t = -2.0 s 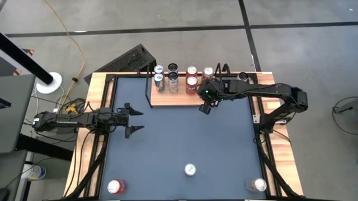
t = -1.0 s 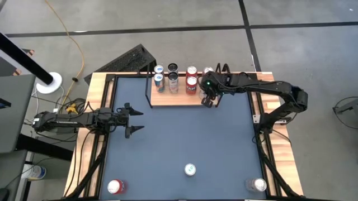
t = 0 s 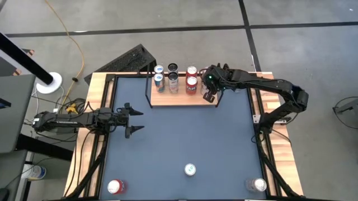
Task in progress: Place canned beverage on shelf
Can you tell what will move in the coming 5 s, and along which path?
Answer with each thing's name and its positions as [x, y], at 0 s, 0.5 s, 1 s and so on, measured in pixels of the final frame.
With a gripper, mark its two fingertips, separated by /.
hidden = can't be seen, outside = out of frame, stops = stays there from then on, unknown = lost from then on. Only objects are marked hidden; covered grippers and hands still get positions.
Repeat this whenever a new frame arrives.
robot's right gripper: [207, 86]/[207, 86] [207, 85]/[207, 85] [205, 88]/[205, 88] [206, 85]/[206, 85] [202, 91]/[202, 91] [191, 108]/[191, 108] [192, 104]/[192, 104] [201, 91]/[201, 91] [204, 88]/[204, 88] [201, 95]/[201, 95] [198, 117]/[198, 117]

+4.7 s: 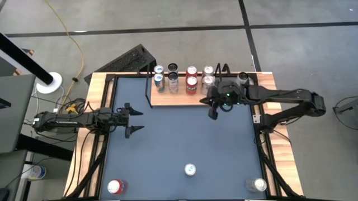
robot's left gripper: [144, 114]/[145, 126] [144, 114]/[145, 126] [144, 114]/[145, 126] [144, 112]/[145, 122] [144, 117]/[143, 125] [141, 131]/[136, 144] [134, 158]/[126, 173] [120, 183]/[109, 200] [121, 180]/[114, 197] [126, 177]/[120, 194] [171, 162]/[171, 179]
robot's right gripper: [200, 101]/[200, 101] [198, 126]/[198, 126] [196, 137]/[196, 137] [196, 138]/[196, 138] [196, 138]/[196, 138] [196, 138]/[196, 138] [195, 137]/[195, 137] [188, 139]/[188, 139] [187, 139]/[187, 139] [188, 146]/[188, 146] [195, 148]/[195, 148]

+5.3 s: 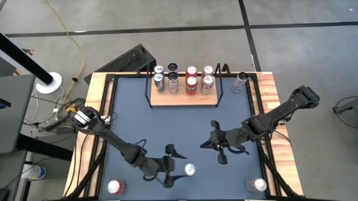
blue and silver slim can: [190, 170] [190, 170] [190, 170] [190, 171] [186, 165] [172, 124] [166, 106] [165, 99] [164, 97] [162, 95] [162, 95]
robot's left gripper: [187, 159]/[186, 175] [194, 160]/[191, 176] [196, 165]/[192, 181] [196, 167]/[193, 179] [194, 162]/[192, 172] [179, 118]/[180, 128] [173, 97]/[176, 105] [166, 91]/[170, 98] [166, 88]/[171, 95] [161, 85]/[166, 91] [161, 85]/[168, 89]
robot's right gripper: [201, 147]/[201, 147] [204, 144]/[204, 144] [203, 143]/[203, 143] [203, 142]/[203, 142] [203, 142]/[203, 142] [202, 139]/[202, 139] [196, 126]/[196, 126] [194, 119]/[194, 119] stops

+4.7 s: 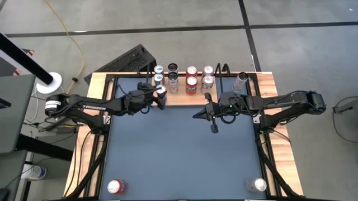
blue and silver slim can: [162, 94] [162, 95] [166, 96] [170, 97] [171, 94] stops
robot's left gripper: [161, 85]/[167, 90] [161, 85]/[168, 90] [164, 87]/[171, 92] [169, 88]/[176, 93] [170, 86]/[177, 91] [171, 87]/[178, 93] [166, 81]/[174, 88] [156, 85]/[164, 94] [147, 109]/[148, 122] [145, 120]/[144, 132] [146, 120]/[145, 132]
robot's right gripper: [193, 117]/[193, 117] [193, 118]/[193, 118] [193, 118]/[193, 118] [194, 118]/[194, 118] [194, 118]/[194, 118] [194, 118]/[194, 118] [192, 118]/[192, 118] [186, 111]/[186, 111] [183, 99]/[183, 99] [181, 95]/[181, 95] [180, 95]/[180, 95]

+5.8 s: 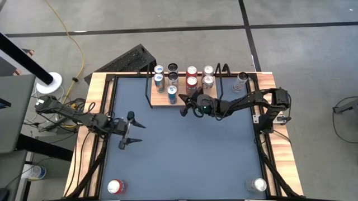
blue and silver slim can: [172, 95] [172, 95] [172, 95] [172, 95] [168, 94] [167, 94] [166, 94] [162, 93] stops
robot's right gripper: [179, 95]/[179, 95] [180, 92]/[180, 92] [180, 91]/[180, 91] [179, 93]/[179, 93] [173, 92]/[173, 92] [173, 93]/[173, 93] [173, 93]/[173, 93] [168, 92]/[168, 92] [170, 93]/[170, 93] stops

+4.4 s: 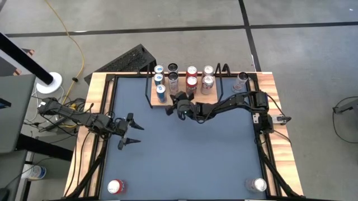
robot's right gripper: [171, 95]/[171, 95] [170, 96]/[170, 96] [167, 96]/[167, 96] [166, 94]/[166, 94] [165, 95]/[165, 95] [166, 94]/[166, 94] [167, 95]/[167, 95] [165, 92]/[165, 92] [165, 93]/[165, 93] [197, 93]/[197, 93] [238, 73]/[239, 72]

